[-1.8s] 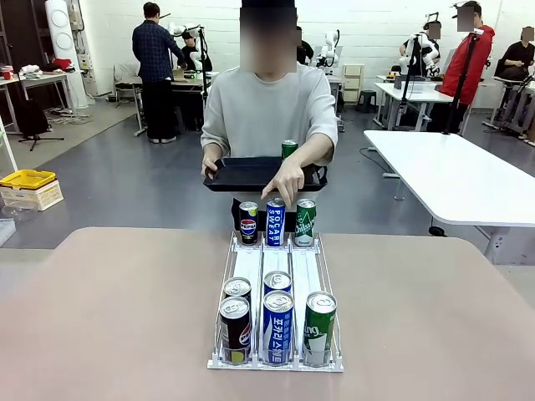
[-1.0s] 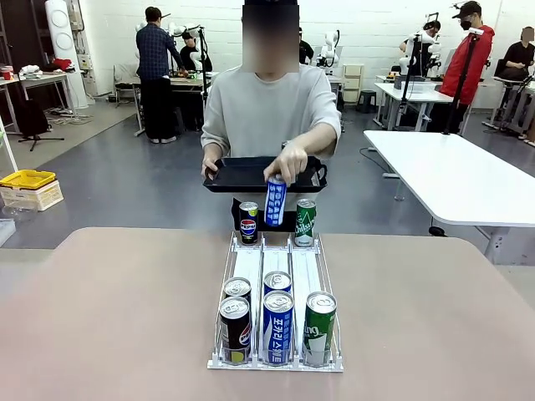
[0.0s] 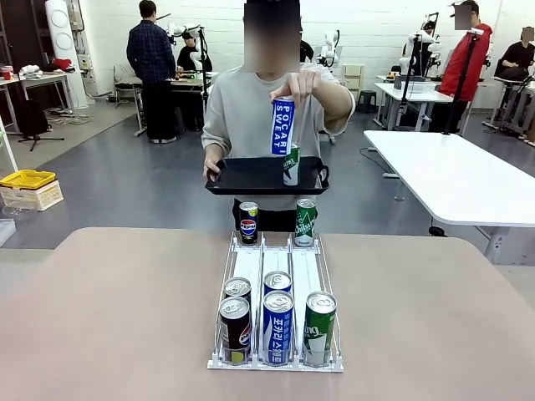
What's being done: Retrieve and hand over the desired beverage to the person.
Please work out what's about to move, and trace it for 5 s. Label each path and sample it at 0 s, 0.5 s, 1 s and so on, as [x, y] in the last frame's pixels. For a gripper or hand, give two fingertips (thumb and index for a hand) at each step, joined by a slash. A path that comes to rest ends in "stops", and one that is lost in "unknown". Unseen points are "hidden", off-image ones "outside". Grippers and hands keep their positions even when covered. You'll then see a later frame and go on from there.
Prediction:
blue Pocari Sweat can with English lettering: [283, 126] [281, 133] [279, 149] [277, 177] [275, 205] [274, 222] stops
hand on the right: [272, 98]/[298, 105] [271, 105]/[296, 112] [270, 119]/[294, 126] [270, 141]/[294, 152] [270, 164]/[294, 178] [292, 174]/[309, 191] [324, 168]/[330, 188] [321, 167]/[328, 187] [323, 166]/[330, 185] [326, 164]/[333, 182] [326, 162]/[334, 181]
robot's left gripper: outside outside outside outside outside outside [61, 146]/[59, 149] [207, 196]/[169, 187] [255, 223]/[205, 217] [265, 220]/[215, 216] [264, 221]/[215, 217]

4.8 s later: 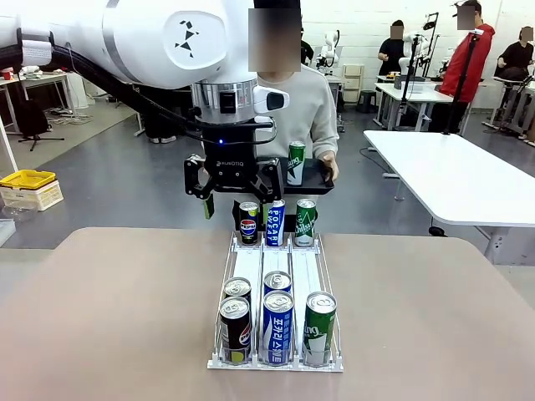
robot's left gripper: [264, 221]/[214, 217] [278, 232]/[227, 229] [306, 268]/[252, 268] [303, 288]/[251, 287] [307, 300]/[255, 298] [310, 305]/[258, 301] [310, 305]/[259, 301] [311, 301]/[260, 298] [301, 300]/[250, 296] [299, 309]/[249, 304] [299, 312]/[249, 309]

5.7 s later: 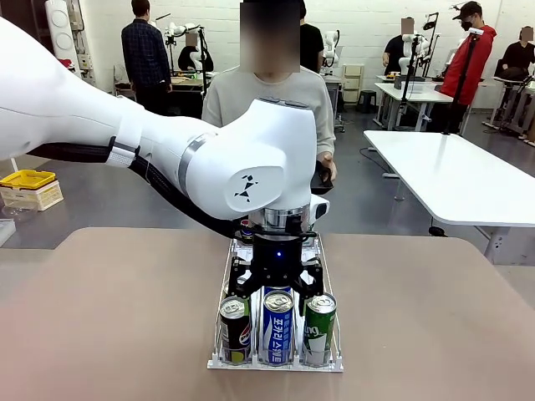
robot's left gripper: [301, 312]/[251, 311] [299, 316]/[256, 316] [294, 318]/[263, 317] [293, 318]/[264, 318] [293, 324]/[265, 322] [278, 329]/[273, 329] [274, 329]/[274, 329] [299, 326]/[255, 321] [293, 328]/[260, 323] [301, 319]/[251, 311] [300, 311]/[251, 306]

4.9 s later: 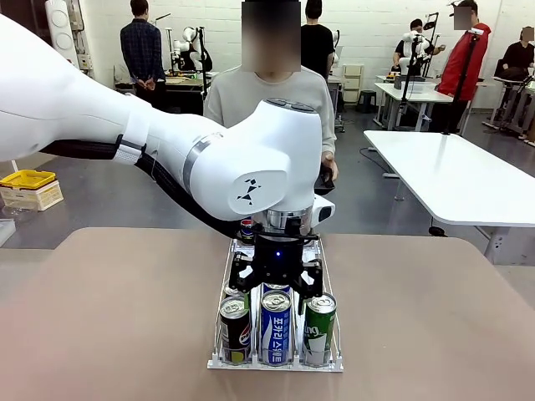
blue Pocari Sweat can with Korean lettering: [275, 328] [275, 328] [275, 328] [276, 322] [271, 244] [275, 192] [278, 187] [278, 188] [268, 180] [256, 170] [247, 179]
blue Pocari Sweat can with white wave: [277, 306] [277, 306] [277, 306] [277, 308] [277, 324] stops
green Chilsung cider can: hidden hidden hidden hidden [296, 163] [297, 158] [302, 148] [311, 163] [313, 173] [315, 180] [314, 181]
black serving tray: [271, 175] [271, 175] [271, 175] [271, 175] [271, 175] [271, 171] [273, 162] [277, 178] [278, 189] [278, 195] [277, 198]
hand on the left: outside outside outside outside [218, 167]/[207, 175] [218, 163]/[207, 171] [215, 153]/[201, 164] [209, 166]/[196, 179] [206, 175]/[193, 188] [203, 181]/[191, 195] [200, 183]/[189, 198]
hand on the right: [325, 163]/[334, 180] [325, 163]/[334, 180] [324, 163]/[334, 180] [326, 163]/[334, 180] [327, 162]/[334, 179] [326, 159]/[335, 175] [334, 149]/[343, 165] [348, 162]/[358, 181] [352, 169]/[364, 190] [353, 173]/[366, 196] [352, 174]/[366, 198]
robot's left gripper: [301, 311]/[252, 305] [284, 316]/[266, 314] [278, 312]/[276, 312] [292, 312]/[262, 308] [292, 234]/[259, 229] [294, 165]/[261, 162] [297, 169]/[264, 166] [296, 168]/[264, 165] [296, 168]/[264, 165] [275, 146]/[246, 147] [260, 161]/[234, 161]

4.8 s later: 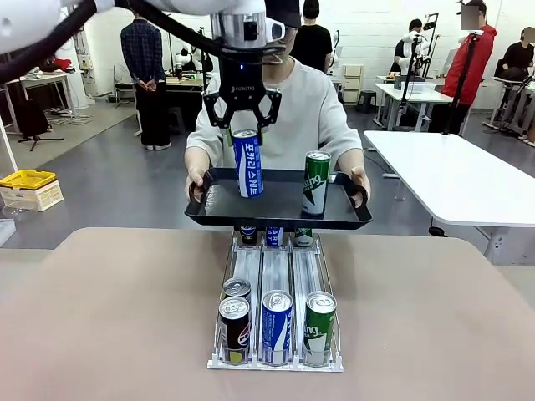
blue Pocari Sweat can with Korean lettering: [248, 164] [247, 184] [247, 192] [247, 185] [249, 173] [253, 164] [278, 149] [328, 142] [377, 145] [416, 151] [444, 161]
green Chilsung cider can: [315, 184] [314, 184] [313, 189] [312, 181] [312, 170] [315, 163] [334, 146] [368, 137] [397, 137] [417, 142] [428, 150]
black serving tray: [278, 200] [277, 200] [277, 203] [277, 196] [278, 186] [282, 179] [300, 165] [337, 157] [370, 157] [398, 161] [423, 170]
hand on the left: [201, 185]/[190, 199] [200, 185]/[189, 200] [201, 190]/[190, 204] [201, 185]/[190, 198] [202, 173]/[192, 187] [206, 166]/[197, 180] [227, 154]/[222, 171] [279, 150]/[282, 168] [336, 156]/[340, 171] [390, 168]/[392, 180] [438, 185]/[437, 192]
hand on the right: [354, 175]/[367, 200] [350, 176]/[366, 200] [346, 179]/[364, 203] [346, 171]/[364, 196] [346, 160]/[362, 185] [346, 154]/[364, 177] [356, 144]/[372, 162] [380, 141]/[390, 152] [388, 140]/[400, 144] [386, 141]/[403, 141] [388, 150]/[407, 150]
robot's left gripper: [260, 146]/[234, 147] [262, 168]/[231, 168] [267, 161]/[228, 162] [269, 157]/[226, 156] [246, 142]/[193, 143] [171, 223]/[122, 225] [172, 224]/[123, 225] [170, 225]/[122, 225] outside outside outside

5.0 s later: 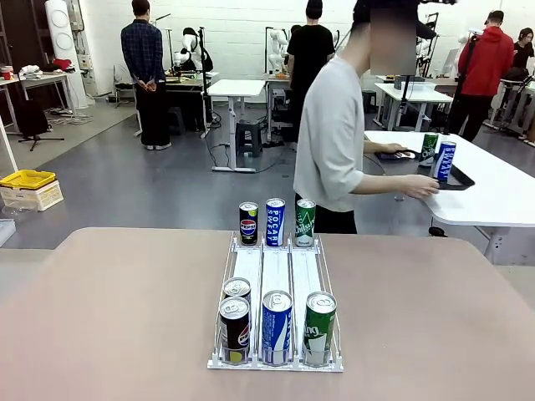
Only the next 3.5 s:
blue Pocari Sweat can with Korean lettering: [444, 161] [466, 172] [476, 177] stops
green Chilsung cider can: [428, 150] [445, 158] [455, 163] stops
black serving tray: [423, 170] [444, 180] [454, 184] stops
hand on the left: [438, 185]/[437, 192] [467, 194]/[476, 203] [476, 198]/[485, 207] stops
hand on the right: [388, 150]/[407, 150] [405, 158]/[422, 156] [415, 162]/[432, 161] stops

